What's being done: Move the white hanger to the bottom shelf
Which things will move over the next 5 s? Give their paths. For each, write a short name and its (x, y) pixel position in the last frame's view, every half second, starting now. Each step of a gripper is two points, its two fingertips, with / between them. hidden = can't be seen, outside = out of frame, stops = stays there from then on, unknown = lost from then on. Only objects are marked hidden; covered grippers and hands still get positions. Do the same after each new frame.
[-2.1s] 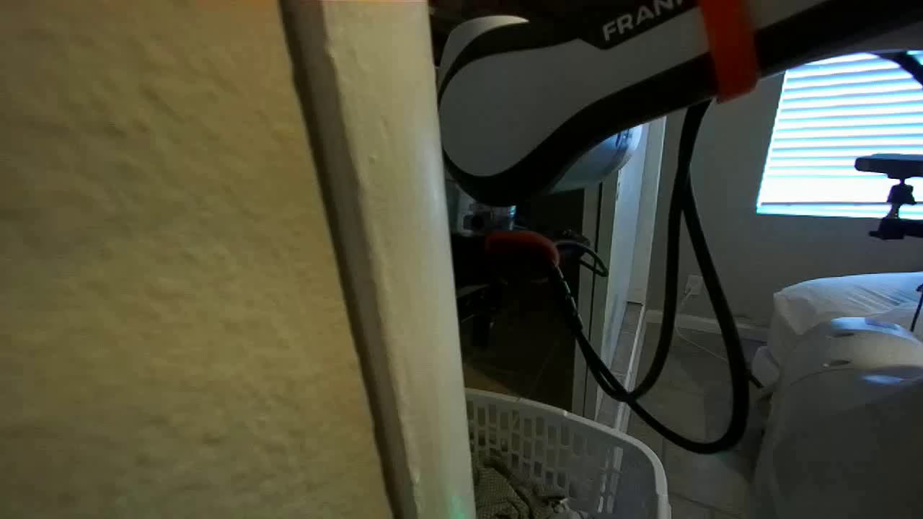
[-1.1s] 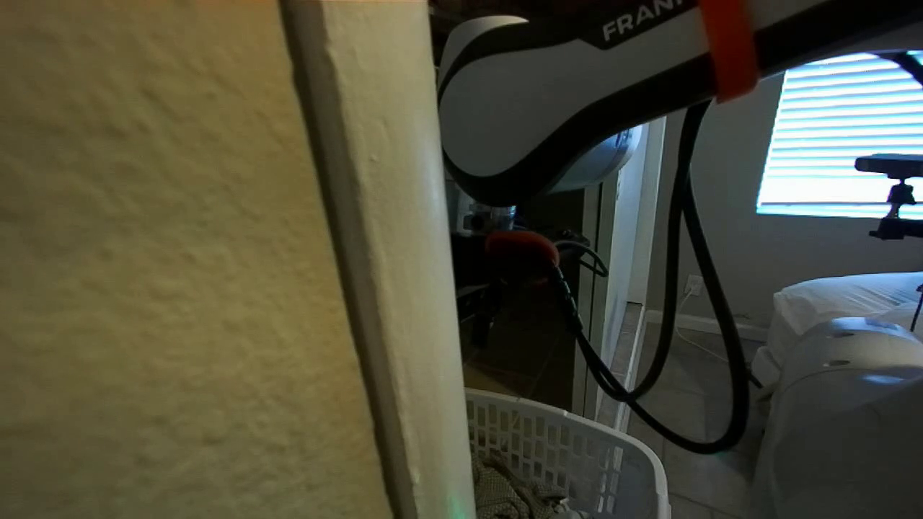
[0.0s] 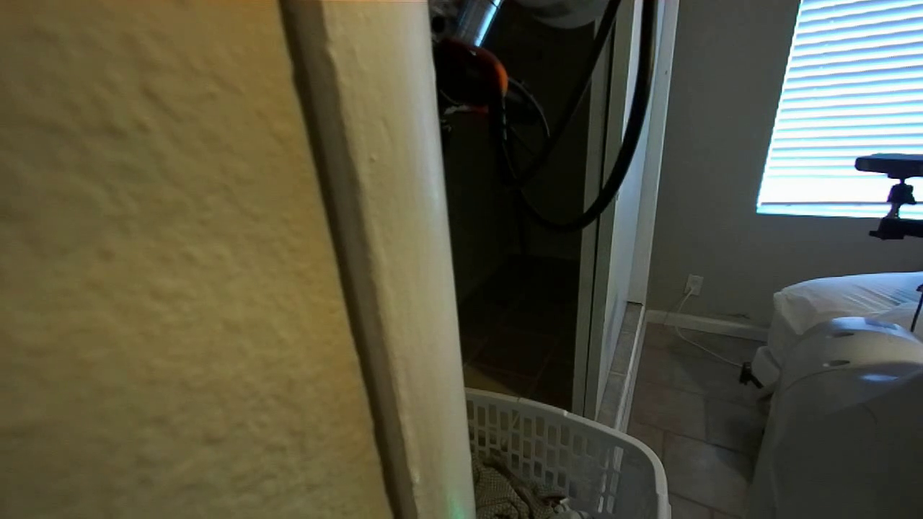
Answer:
robot gripper: (402, 173)/(352, 156) (374, 149)/(328, 131) (339, 128)/(299, 108) (312, 117)/(280, 94) (289, 110)/(264, 83) (279, 109)/(258, 80) (273, 111)/(255, 80) (267, 112)/(253, 79) stops

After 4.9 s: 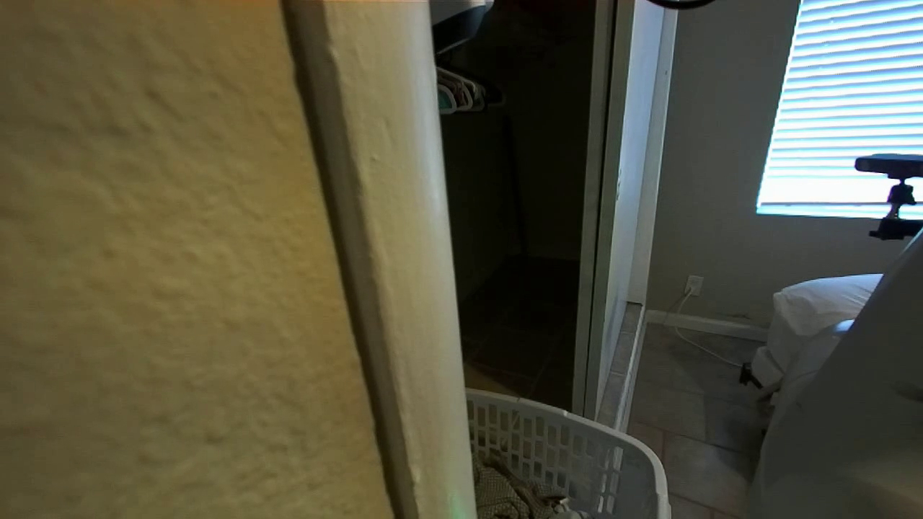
robot gripper: (267, 115)/(252, 82) (266, 115)/(252, 82) (255, 111)/(242, 78) (248, 101)/(242, 87) (246, 98)/(243, 90) (263, 107)/(260, 100) (300, 131)/(297, 123) (332, 146)/(329, 138) (356, 157)/(353, 150) (374, 165)/(371, 158) (387, 169)/(384, 162)

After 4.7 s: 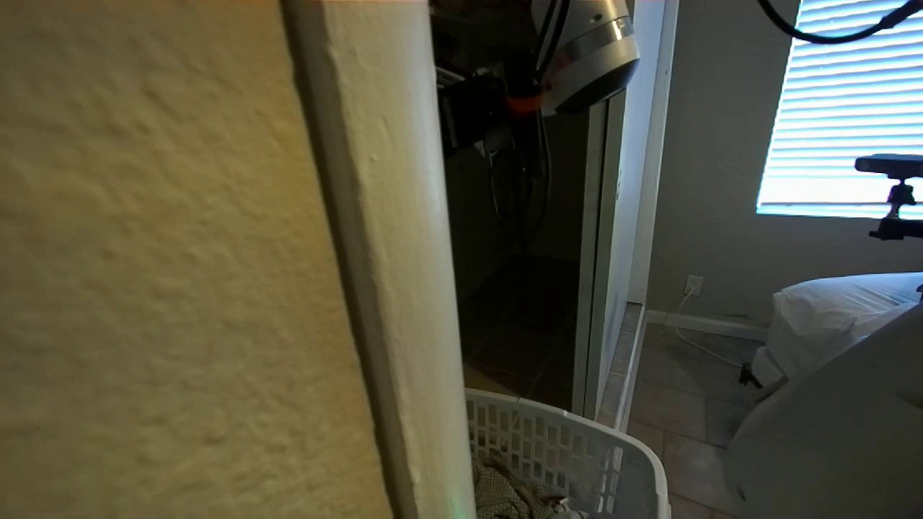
white hanger: hidden hidden hidden hidden hidden hidden (401, 187) (402, 187) (418, 186) (438, 183) (446, 200)
robot gripper: (379, 167)/(376, 160) (391, 170)/(388, 163) (401, 173)/(398, 166) (409, 176)/(406, 169) (423, 180)/(420, 173) (436, 185)/(433, 178) (445, 189)/(442, 182) (447, 189)/(444, 182) (458, 187)/(455, 181) (478, 180)/(476, 175) (490, 186)/(487, 181)

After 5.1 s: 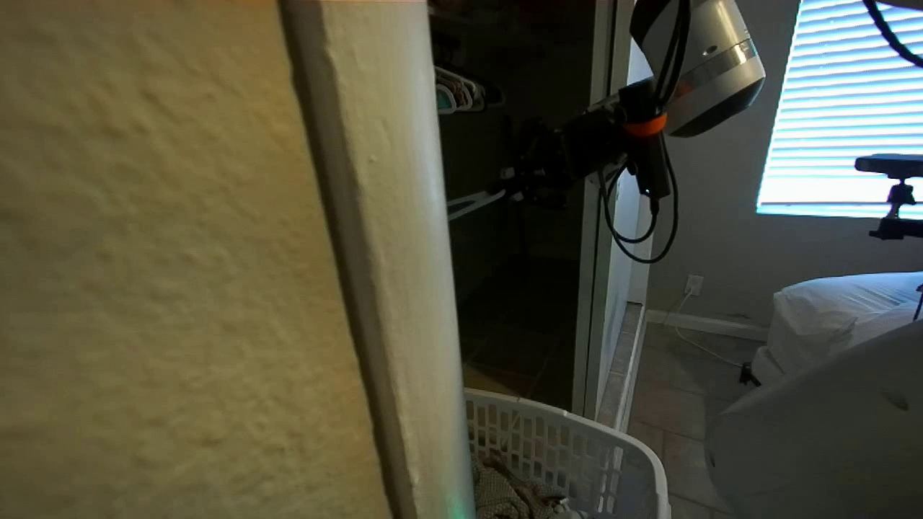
white hanger: (447, 206) (446, 194) (443, 184) (427, 180) (411, 176) hidden hidden hidden hidden hidden hidden
robot gripper: (492, 189)/(489, 183) (486, 177)/(483, 171) (484, 167)/(481, 161) (466, 165)/(464, 159) (448, 163)/(447, 157) (401, 159)/(399, 153) (360, 164)/(359, 159) (341, 177)/(340, 172) (336, 187)/(334, 181) (341, 191)/(339, 184) (343, 198)/(336, 179)

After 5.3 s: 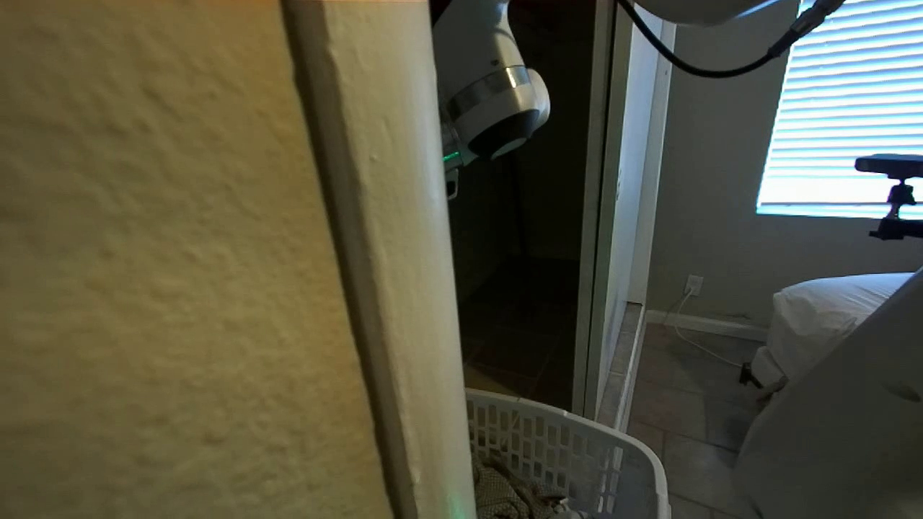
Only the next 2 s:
robot gripper: (339, 206)/(325, 169) (335, 199)/(316, 161) (349, 193)/(327, 154) (389, 189)/(367, 149) (430, 185)/(407, 144)

